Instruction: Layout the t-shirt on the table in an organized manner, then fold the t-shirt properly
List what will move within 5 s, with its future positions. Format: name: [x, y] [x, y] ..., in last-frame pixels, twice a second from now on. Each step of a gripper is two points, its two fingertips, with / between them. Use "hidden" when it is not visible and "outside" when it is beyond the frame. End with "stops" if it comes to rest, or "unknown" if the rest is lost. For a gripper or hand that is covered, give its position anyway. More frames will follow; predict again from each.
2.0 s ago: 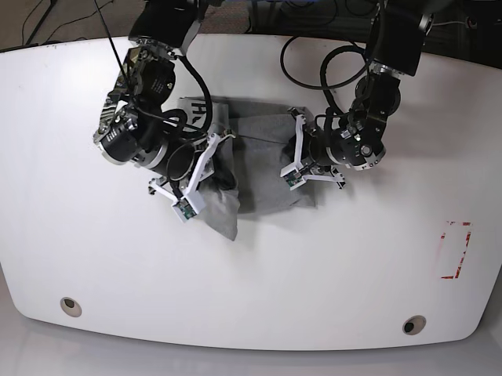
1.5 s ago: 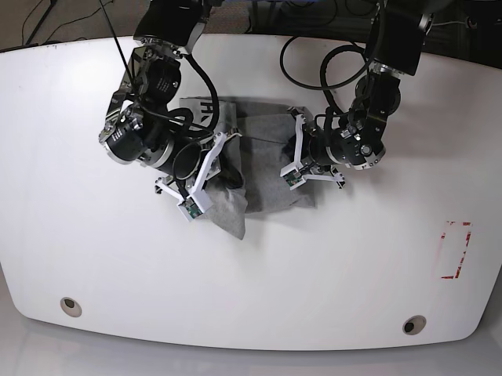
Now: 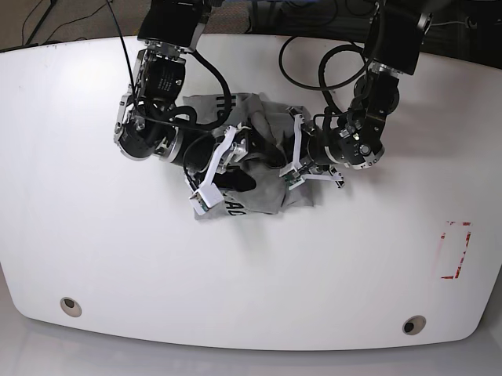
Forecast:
robot's left gripper: [288, 156]/[283, 149] [298, 162]/[293, 155] [318, 200]/[311, 194] [429, 219]/[416, 216] outside/[493, 207] outside outside outside/[490, 200] [497, 199]/[486, 199] [498, 199]/[486, 199] [500, 197]/[490, 196]
robot's right gripper: [279, 168]/[253, 186] [273, 169]/[246, 187] [252, 168]/[223, 185] [259, 167]/[232, 180] [292, 167]/[266, 182] [330, 184]/[307, 207] [331, 212]/[306, 237] [274, 164]/[249, 185] [267, 141]/[242, 162] [279, 126]/[255, 148] [326, 122]/[304, 148]

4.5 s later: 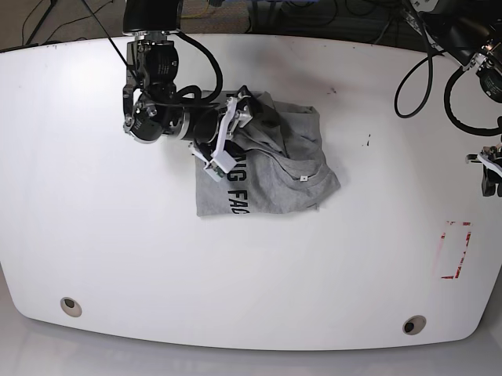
grey printed t-shirt: [261, 156] [261, 156] [261, 156] [261, 156] [261, 156] [261, 156] [261, 156] [261, 156] [262, 156] [266, 154] [271, 151]
robot's left gripper: [498, 199]/[486, 199] [500, 197]/[490, 196] outside/[490, 199] [497, 201]/[485, 200] [495, 200]/[483, 198] [494, 194]/[482, 192] [494, 193]/[482, 192] stops
robot's right gripper: [279, 126]/[255, 148] [326, 122]/[304, 148] [296, 154]/[269, 179] [266, 128]/[240, 156] [256, 125]/[229, 152] [269, 117]/[243, 146] [267, 121]/[249, 141] [259, 126]/[257, 128] [277, 137]/[275, 139] [331, 143]/[329, 146] [344, 126]/[328, 151]

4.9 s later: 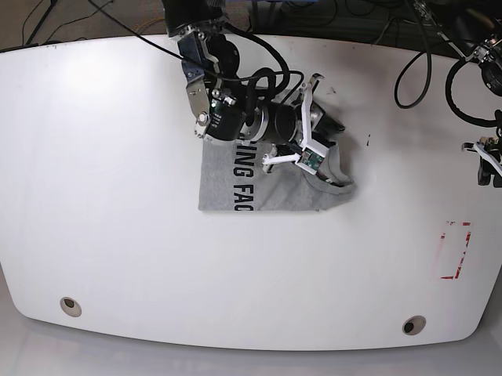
grey printed t-shirt: [271, 152] [273, 150] [273, 150] [273, 149] [275, 148] [287, 154] [314, 158] [318, 161] [318, 161] [318, 162] [325, 158]
robot's left gripper: [493, 190]/[481, 188] [477, 194]/[465, 190] [370, 188]/[359, 179] [315, 151]/[306, 140] [296, 138]/[289, 128] [329, 175]/[322, 165] [365, 217]/[358, 206] [319, 187]/[311, 176] [312, 184]/[301, 176] [314, 172]/[302, 168] [314, 163]/[303, 159]
robot's right gripper: [341, 131]/[331, 147] [338, 121]/[310, 164] [236, 179]/[222, 191] [235, 198]/[229, 202] [236, 181]/[231, 184] [253, 136]/[249, 140] [260, 136]/[255, 142] [257, 147]/[252, 153] [206, 171]/[200, 176] [188, 182]/[182, 187] [182, 181]/[177, 186]

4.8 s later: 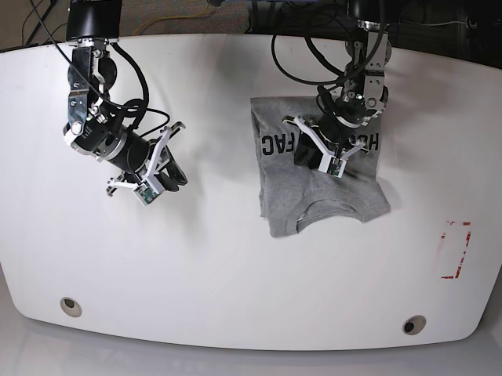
grey printed t-shirt: [318, 162] [335, 151] [356, 140] [370, 139] [380, 136] [420, 128] [455, 124] [476, 122] [489, 121] stops
robot's left gripper: [311, 168]/[300, 164] [329, 152]/[318, 149] [358, 139]/[348, 136] [372, 137]/[362, 134] [382, 134]/[372, 131] [427, 125]/[417, 122] [462, 121]/[453, 117] [484, 125]/[475, 121] [500, 129]/[491, 126] outside [475, 209]/[463, 204]
robot's right gripper: [185, 185]/[179, 190] [181, 184]/[175, 189] [182, 181]/[176, 186] [191, 183]/[185, 187] [200, 182]/[194, 186] [196, 182]/[190, 187] [197, 185]/[191, 189] [198, 180]/[192, 185] [197, 180]/[191, 185] [198, 184]/[192, 189] [184, 181]/[177, 186]

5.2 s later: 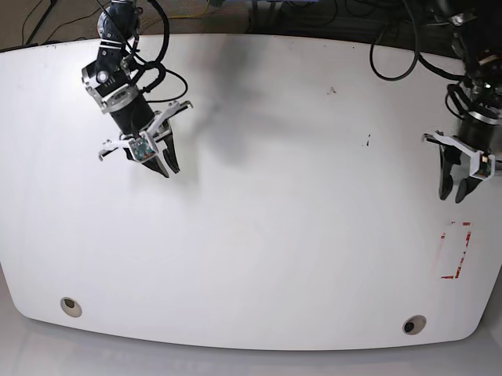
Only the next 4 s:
robot's left gripper: [457, 202]/[444, 199] [410, 131]/[397, 127] [385, 38]/[373, 33] outside outside outside outside stops
robot's right gripper: [172, 175]/[164, 179] [146, 120]/[139, 123] [151, 48]/[144, 50] outside outside outside outside outside outside

